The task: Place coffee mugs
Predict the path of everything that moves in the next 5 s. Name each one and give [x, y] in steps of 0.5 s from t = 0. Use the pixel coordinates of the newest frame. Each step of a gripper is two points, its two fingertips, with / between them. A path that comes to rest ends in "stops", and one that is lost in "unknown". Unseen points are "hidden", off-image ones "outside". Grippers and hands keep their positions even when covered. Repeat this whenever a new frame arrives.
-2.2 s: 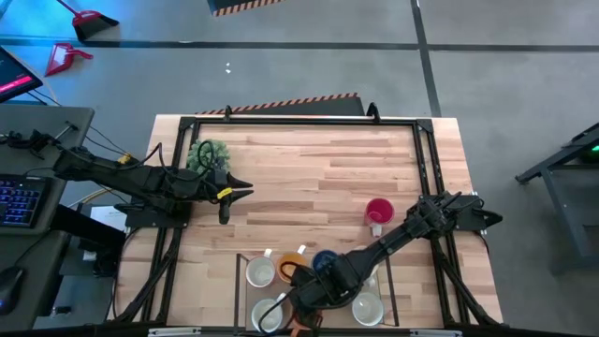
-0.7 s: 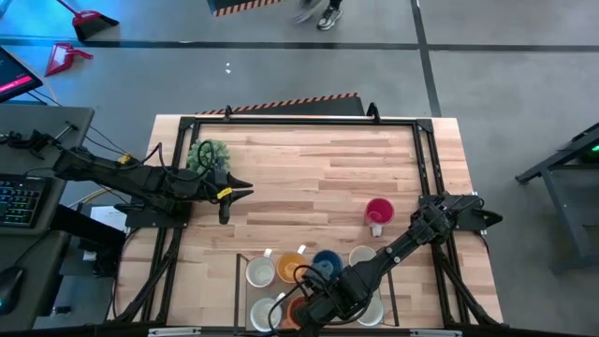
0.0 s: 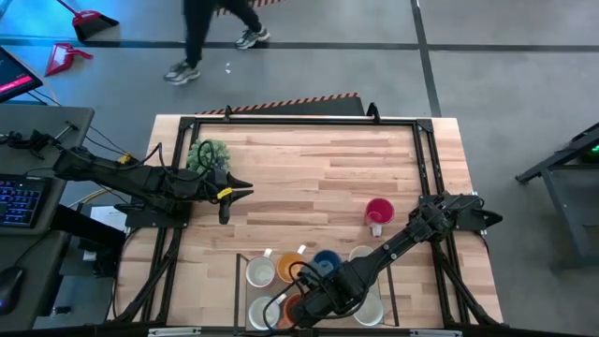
robot's right gripper: [311, 300]/[311, 300] [307, 299]/[307, 299] [303, 298]/[303, 298] [303, 302]/[303, 301] [300, 303]/[302, 301] [300, 302]/[304, 300] [301, 292]/[304, 289] [324, 249]/[327, 246] [342, 206]/[344, 204] [383, 188]/[385, 187] [388, 203]/[390, 202]

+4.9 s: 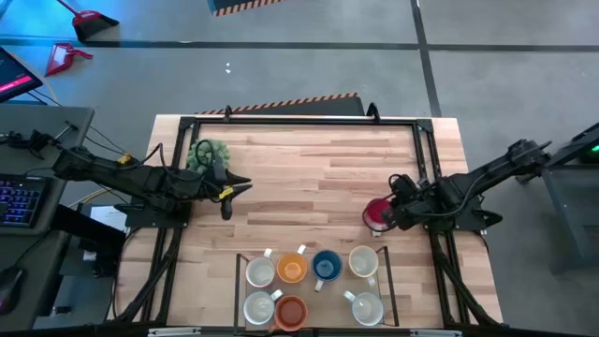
mug with red interior: [378, 214] [378, 214] [378, 214] [378, 214] [378, 214] [378, 214] [378, 214] [378, 214] [378, 214] [377, 215] [361, 208]
robot's right gripper: [389, 202]/[391, 201] [387, 204]/[389, 203] [389, 211]/[391, 209] [388, 208]/[390, 207] [387, 210]/[389, 208] [386, 207]/[387, 206] [387, 206]/[389, 205] [382, 198]/[384, 196] [381, 203]/[383, 200] [379, 208]/[382, 205] [364, 199]/[364, 199]

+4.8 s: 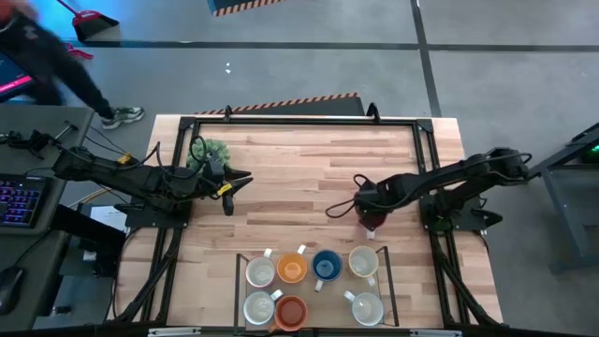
mug with red interior: [373, 217] [343, 194] [330, 194] [320, 235] [324, 274] [330, 305] [330, 310] stops
robot's right gripper: [374, 207]/[375, 207] [350, 183]/[350, 183] [338, 178]/[338, 178] [328, 217]/[328, 217] [335, 257]/[335, 257] [333, 285]/[333, 285] [332, 296]/[332, 296] [330, 298]/[330, 298] [326, 294]/[326, 294] [329, 299]/[329, 299] [329, 299]/[329, 299]

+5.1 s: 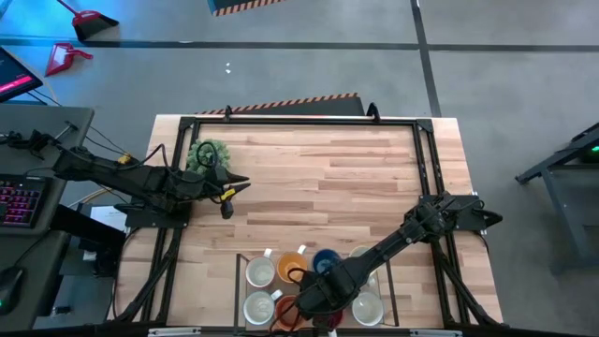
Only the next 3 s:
robot's left gripper: [249, 180]/[251, 183] [249, 180]/[251, 183] [250, 180]/[251, 184] [250, 180]/[252, 183] [248, 175]/[249, 179] [249, 153]/[251, 157] [248, 150]/[250, 153]
robot's right gripper: [329, 300]/[330, 298] [330, 303]/[333, 296] [331, 301]/[334, 293] [323, 261]/[325, 252] [348, 167]/[352, 159] [335, 173]/[337, 167] [337, 172]/[339, 168]

